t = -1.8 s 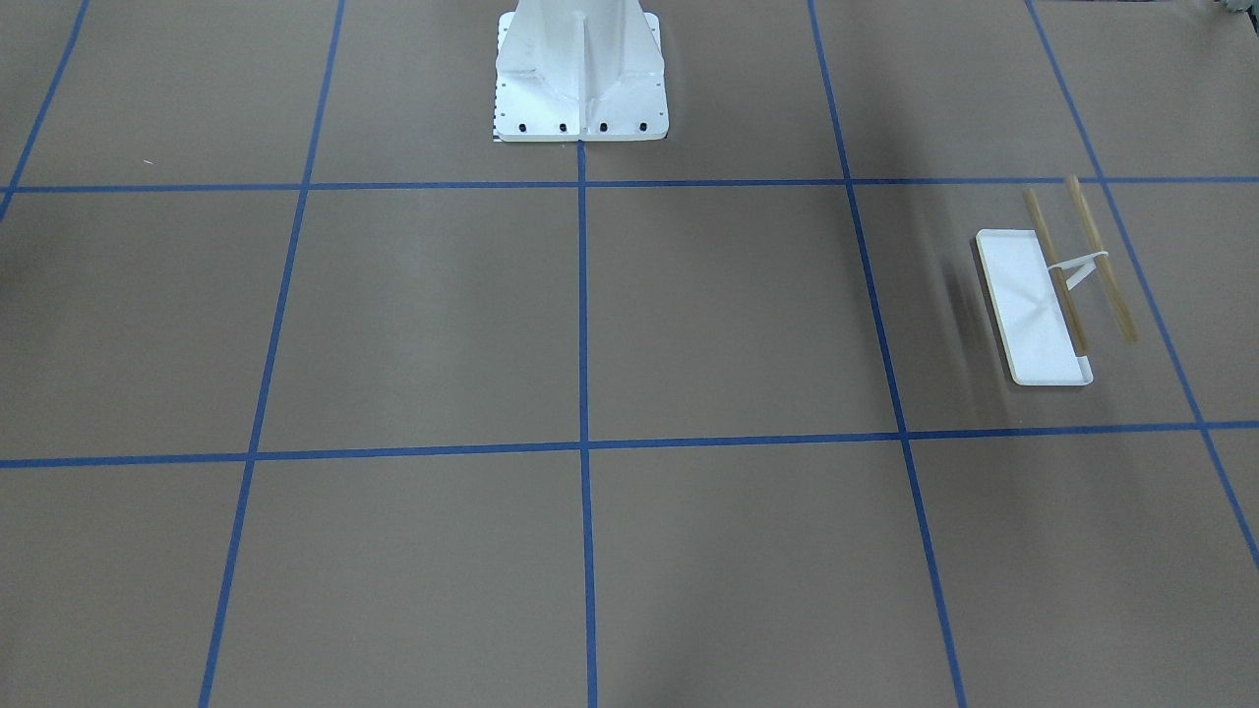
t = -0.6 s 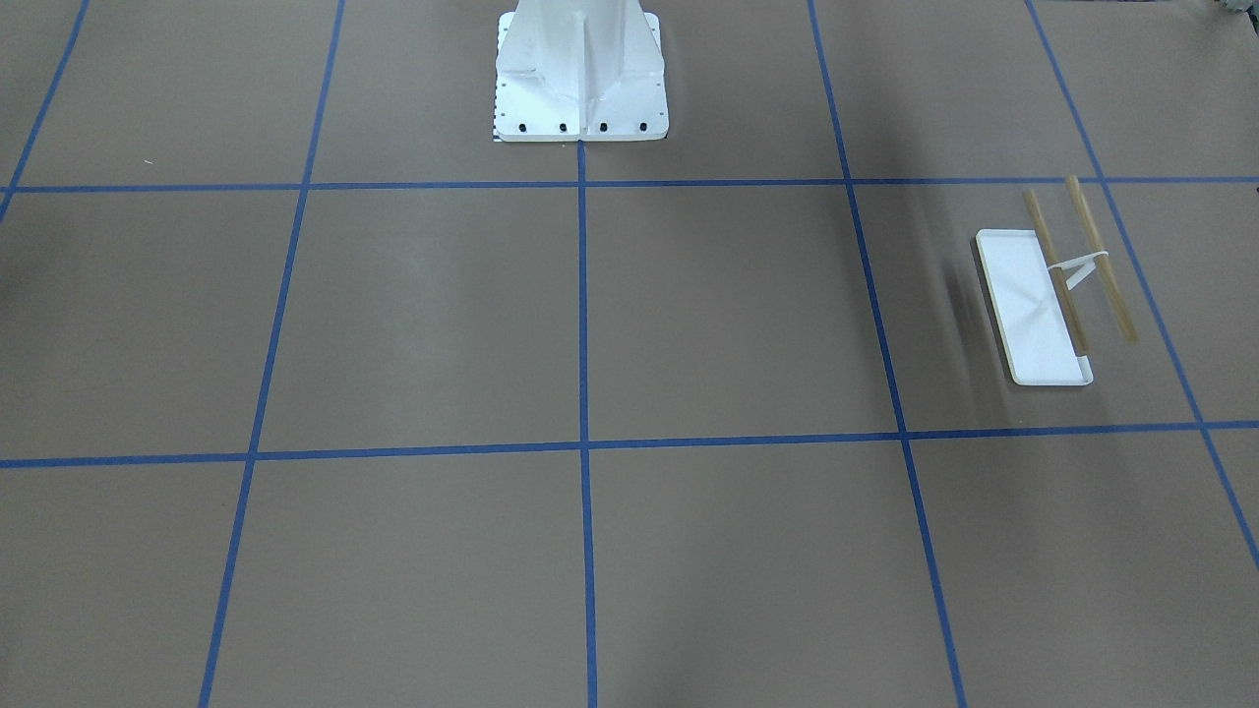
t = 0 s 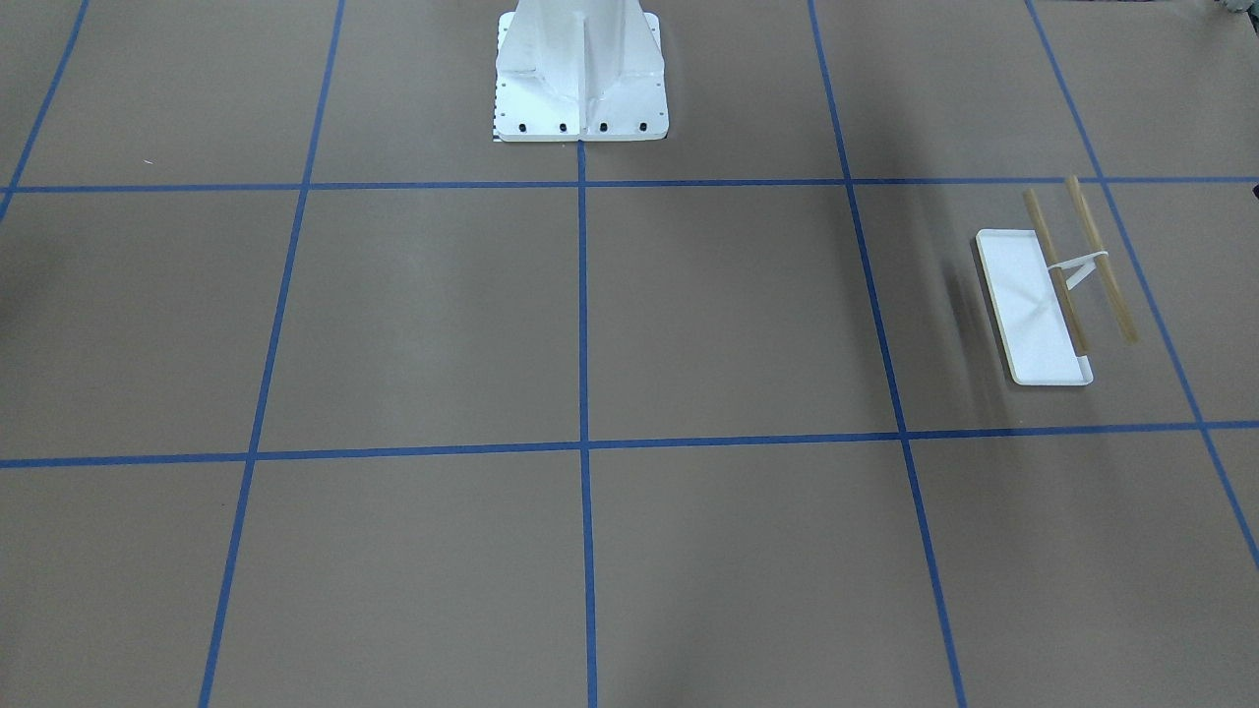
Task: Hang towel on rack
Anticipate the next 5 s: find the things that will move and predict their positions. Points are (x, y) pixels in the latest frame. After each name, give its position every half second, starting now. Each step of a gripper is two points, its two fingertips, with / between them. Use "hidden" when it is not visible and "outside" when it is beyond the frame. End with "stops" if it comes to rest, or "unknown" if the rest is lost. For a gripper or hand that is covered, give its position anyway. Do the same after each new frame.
blue towel: hidden hidden (4, 476) (114, 428) (257, 366) (350, 325) (399, 304) (447, 283) (475, 271) (503, 259) (525, 250)
robot's left gripper: outside/(1257, 201) outside/(1253, 211) outside/(1238, 234) (1171, 278)/(1134, 284) (1053, 303)/(1013, 310) (915, 273)/(880, 297) (798, 255)/(767, 286) (698, 236)/(683, 288) (647, 216)/(637, 276) (606, 211)/(597, 269) (588, 205)/(580, 262)
robot's right gripper: outside outside outside (14, 382)/(12, 383) (230, 301)/(229, 302) (324, 262)/(322, 263) (361, 240)/(360, 241) (407, 222)/(405, 223) (452, 205)/(451, 206) (486, 189)/(485, 190) (503, 181)/(502, 182)

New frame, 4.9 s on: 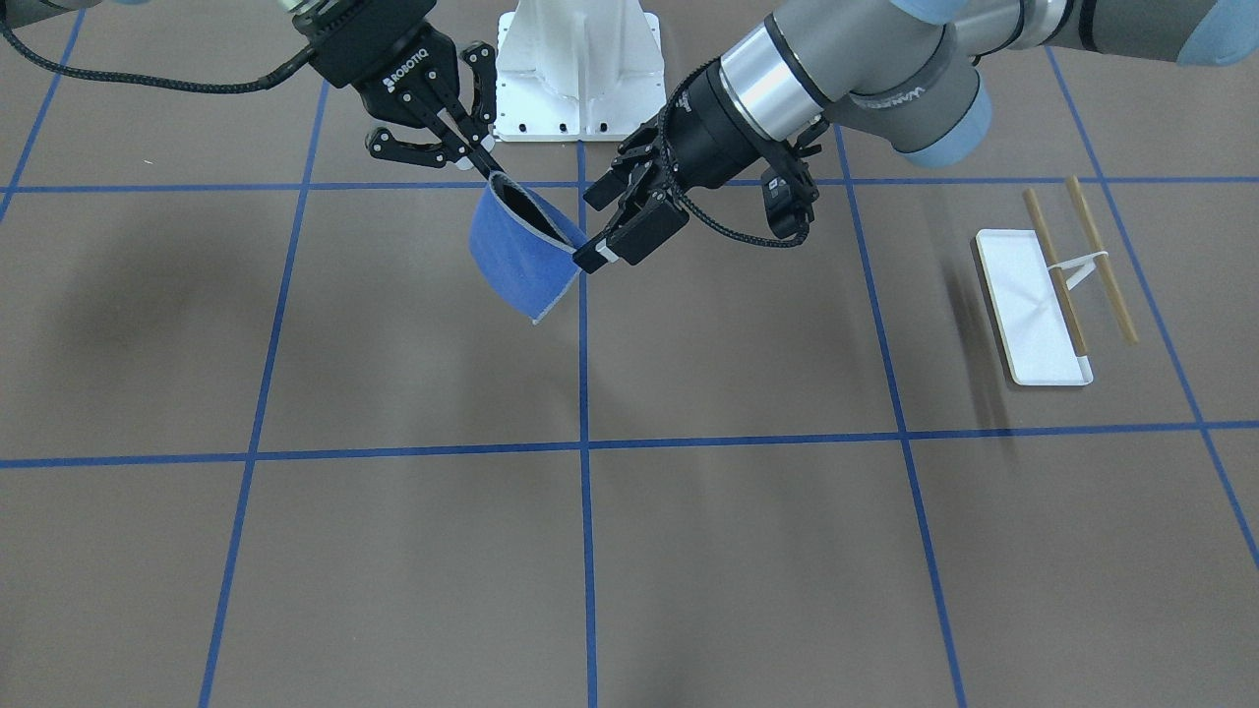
blue towel: (525, 250) (525, 250) (529, 242) (534, 234) (538, 229) (540, 230) (559, 237) (584, 247) (609, 257) (722, 256) (828, 256)
robot's left gripper: (591, 208)/(582, 264) (584, 198)/(575, 253) (580, 197)/(571, 252) (581, 195)/(572, 250) (581, 191)/(572, 243) (576, 197)/(568, 238) (566, 213)/(565, 219) (579, 212)/(578, 213) (613, 227)/(613, 228) (718, 225)/(717, 226) (857, 226)/(856, 225)
robot's right gripper: (501, 182)/(500, 183) (506, 179)/(506, 180) (516, 166)/(515, 167) (521, 155)/(520, 156) (525, 155)/(524, 156) (529, 156)/(528, 157) (528, 156)/(527, 157) (521, 161)/(520, 162) (473, 138)/(414, 184) (333, 166)/(241, 213) (163, 220)/(61, 248)

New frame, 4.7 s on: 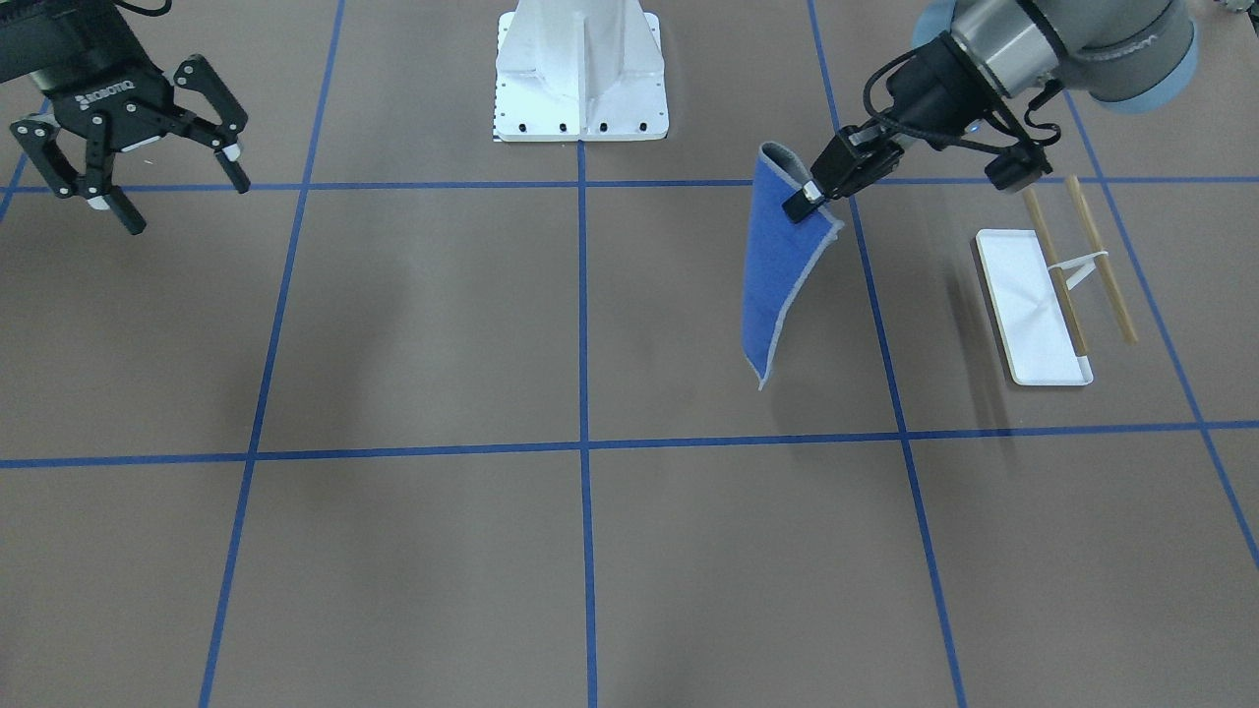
blue towel: (783, 256) (873, 256) (963, 257) (1025, 249) (1056, 230) (1074, 233) (1079, 244) (1079, 255) (1068, 266) (1051, 273) (1051, 273)
robot's left gripper: (789, 219)/(788, 219) (919, 228)/(917, 227) (1032, 215)/(1031, 214) (1068, 190)/(1067, 189) (1094, 191)/(1093, 191) (1126, 202)/(1126, 202) (1157, 215)/(1157, 215) (1172, 221)/(1172, 221) (1176, 225)/(1174, 224) (1181, 223)/(1178, 221) (1192, 232)/(1188, 231)
robot's right gripper: (251, 192)/(154, 230) (75, 244)/outside outside outside outside outside outside outside outside outside outside

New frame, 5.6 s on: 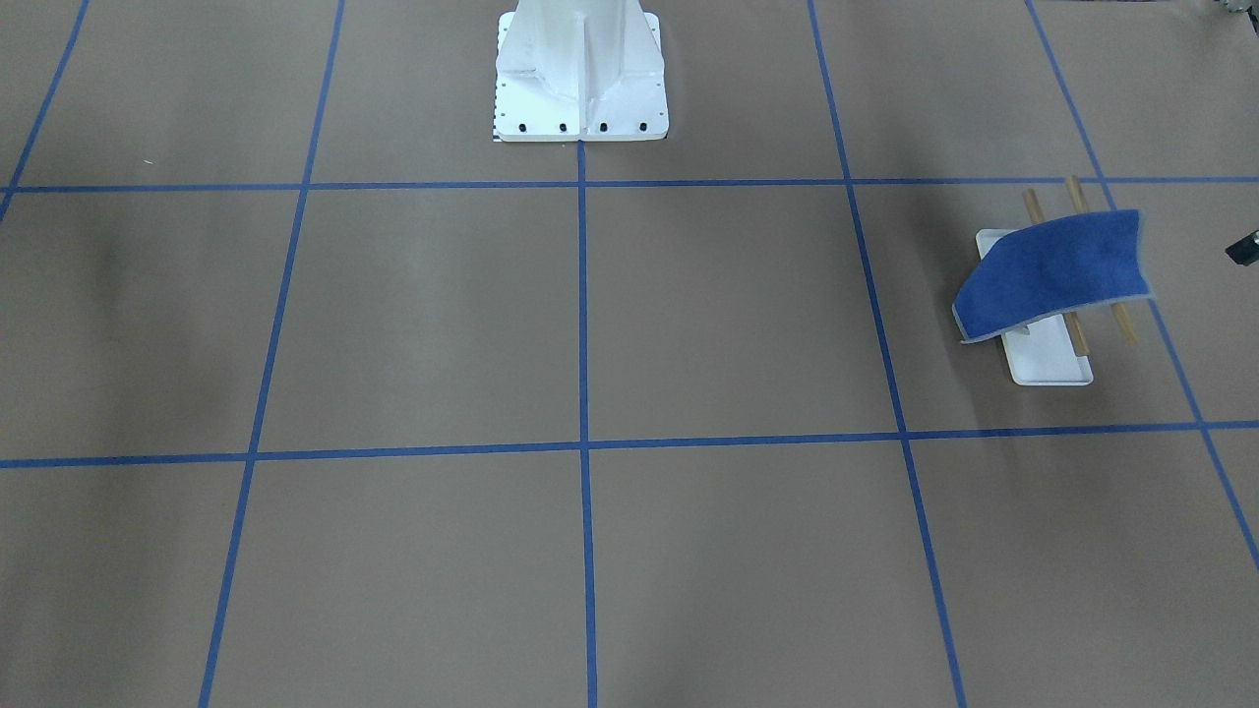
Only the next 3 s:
robot's left gripper: (1231, 261)/(1224, 260) outside/(1257, 277) outside outside outside outside outside

